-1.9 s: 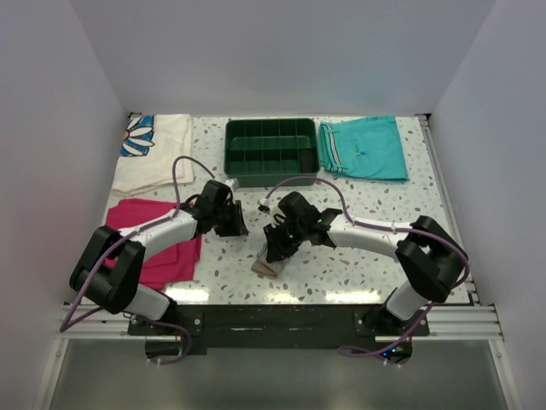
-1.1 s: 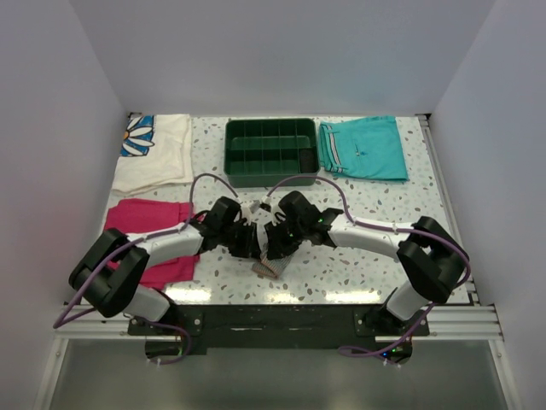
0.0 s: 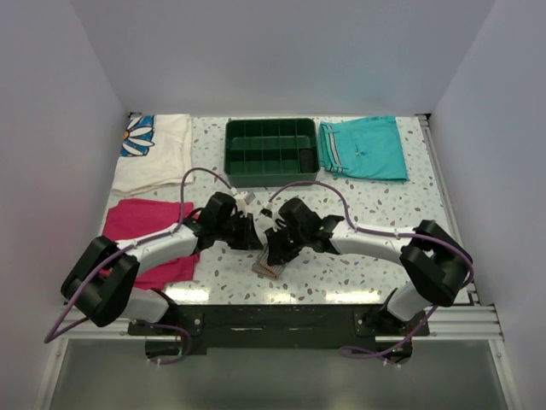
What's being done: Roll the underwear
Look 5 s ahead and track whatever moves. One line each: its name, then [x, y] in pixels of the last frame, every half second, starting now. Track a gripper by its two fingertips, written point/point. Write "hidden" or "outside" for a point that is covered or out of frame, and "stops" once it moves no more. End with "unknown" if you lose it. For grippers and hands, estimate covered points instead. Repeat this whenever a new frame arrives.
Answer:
robot's left gripper: [261, 247]/[262, 247] [262, 256]/[263, 256] [262, 261]/[263, 261] [264, 263]/[265, 263] [251, 247]/[253, 247] [242, 241]/[245, 240] stops
robot's right gripper: [268, 263]/[270, 261] [267, 263]/[269, 261] [265, 267]/[268, 266] [266, 268]/[269, 266] [272, 267]/[280, 259] [260, 278]/[268, 267] [260, 283]/[267, 271] [262, 282]/[268, 270] [266, 274]/[268, 270] [261, 279]/[263, 277] [265, 269]/[267, 268]

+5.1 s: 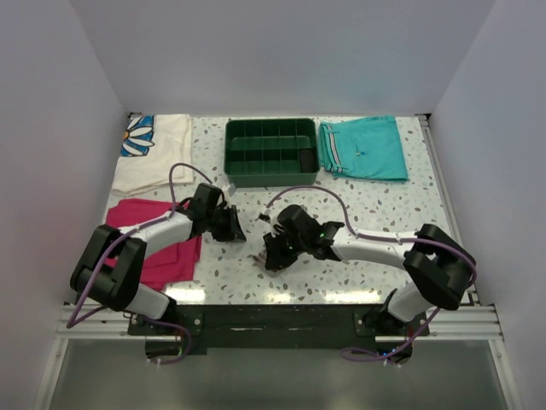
robot's left gripper: [243, 239]/[245, 239] [245, 237]/[252, 236] [252, 241]/[261, 242] [253, 249]/[264, 251] [263, 246]/[272, 249] [267, 246]/[272, 248] [271, 245]/[272, 245] [274, 242]/[276, 242] stops
robot's right gripper: [267, 266]/[269, 265] [275, 260]/[277, 259] [276, 258]/[278, 257] [277, 254]/[280, 253] [278, 254]/[280, 253] [278, 254]/[280, 253] [280, 249]/[288, 245] [274, 253]/[284, 243] [273, 261]/[282, 250] [277, 261]/[285, 249] [279, 256]/[285, 249]

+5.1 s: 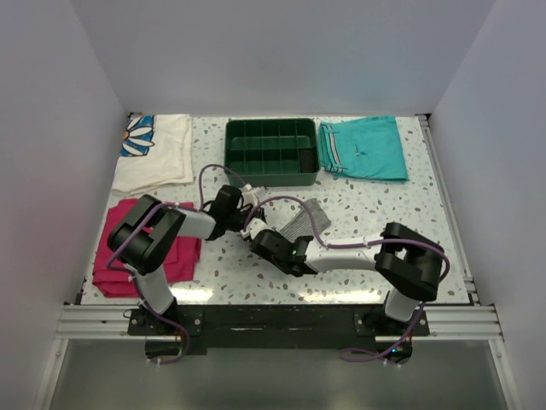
robot's left gripper: [274, 242]/[276, 242] [259, 231]/[266, 230] [245, 223]/[254, 223] [243, 229]/[252, 228] [246, 229]/[255, 229] [248, 232]/[257, 232] [253, 234]/[261, 234] [258, 241]/[267, 243] [264, 244]/[272, 246] [270, 244]/[274, 245] [273, 243]/[274, 243]
robot's right gripper: [280, 256]/[285, 249] [279, 256]/[283, 251] [269, 265]/[274, 260] [271, 264]/[275, 260] [275, 260]/[278, 259] [276, 258]/[278, 258] [279, 256]/[282, 256] [279, 254]/[281, 254] [279, 254]/[282, 254] [280, 254]/[282, 254] [282, 251]/[290, 249]

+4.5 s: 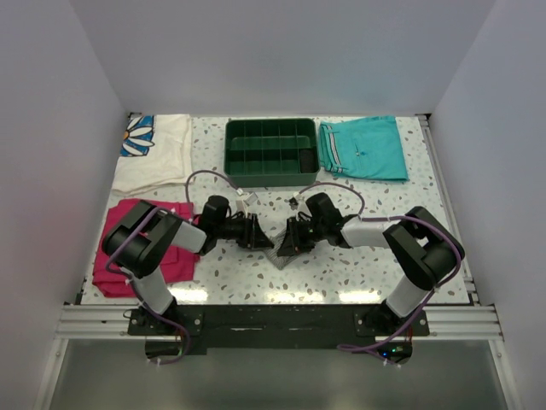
grey striped underwear: [290, 241] [291, 240] [291, 240] [291, 240] [291, 240] [291, 240] [292, 241] [292, 241] [283, 243] [280, 249] [283, 254]
robot's left gripper: [270, 244]/[274, 245] [273, 243]/[274, 243] [275, 243]/[277, 244] [274, 243]/[276, 243] [273, 243]/[275, 243] [274, 243]/[276, 243] [273, 242]/[276, 241] [253, 229]/[262, 226] [236, 226]/[246, 223] [239, 228]/[249, 225] [242, 230]/[251, 228]
robot's right gripper: [280, 254]/[282, 254] [282, 251]/[290, 249] [285, 250]/[297, 243] [276, 260]/[287, 249] [276, 262]/[286, 250] [278, 260]/[287, 251] [280, 258]/[286, 253] [279, 260]/[284, 255] [266, 262]/[270, 256] [267, 276]/[271, 271] [275, 270]/[279, 267]

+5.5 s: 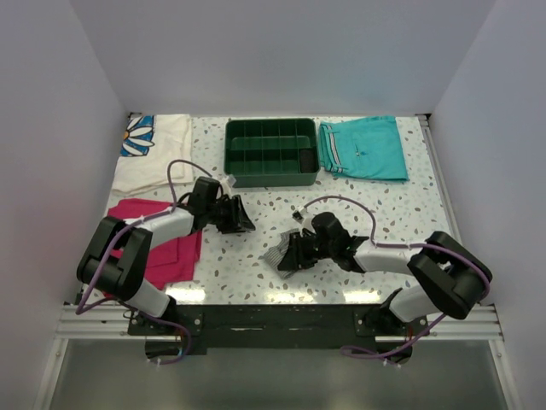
robot's left gripper: [246, 230]/[254, 228] [258, 241]/[266, 240] [264, 244]/[272, 244] [266, 248]/[273, 248] [273, 249]/[274, 249] [276, 250]/[278, 250] [277, 250]/[279, 250] [276, 250]/[278, 250] [276, 250]/[278, 250] [267, 241]/[276, 240] [240, 230]/[250, 227]
robot's right gripper: [279, 267]/[283, 266] [276, 264]/[279, 264] [277, 264]/[280, 264] [277, 264]/[281, 264] [278, 263]/[284, 263] [284, 260]/[298, 253] [275, 265]/[289, 253] [275, 270]/[286, 258] [280, 266]/[286, 260] [280, 266]/[285, 261] [264, 260]/[268, 254]

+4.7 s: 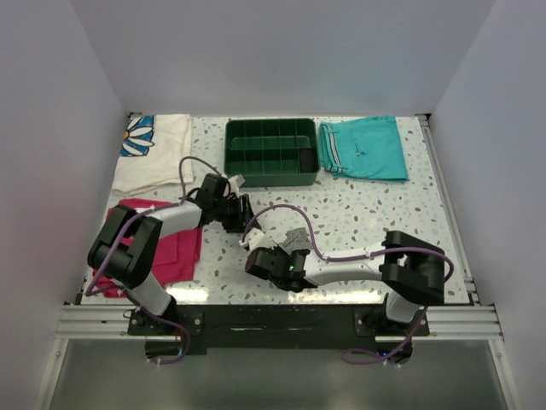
grey striped underwear: [288, 250] [273, 244] [277, 252] [285, 255] [279, 252] [265, 246] [276, 249] [270, 251] [264, 252] stops
robot's left gripper: [251, 231]/[261, 229] [238, 232]/[248, 229] [239, 233]/[249, 230] [240, 233]/[250, 231] [238, 233]/[248, 230] [228, 229]/[238, 226] [229, 229]/[239, 226] [234, 232]/[243, 229] [235, 231]/[245, 228] [237, 236]/[246, 233] [241, 236]/[251, 234]
robot's right gripper: [278, 264]/[283, 259] [260, 262]/[264, 257] [265, 270]/[270, 266] [283, 266]/[288, 264] [271, 254]/[276, 251] [253, 259]/[257, 255] [265, 265]/[270, 262] [261, 262]/[266, 259] [252, 264]/[257, 261] [255, 262]/[259, 260] [260, 262]/[263, 260]

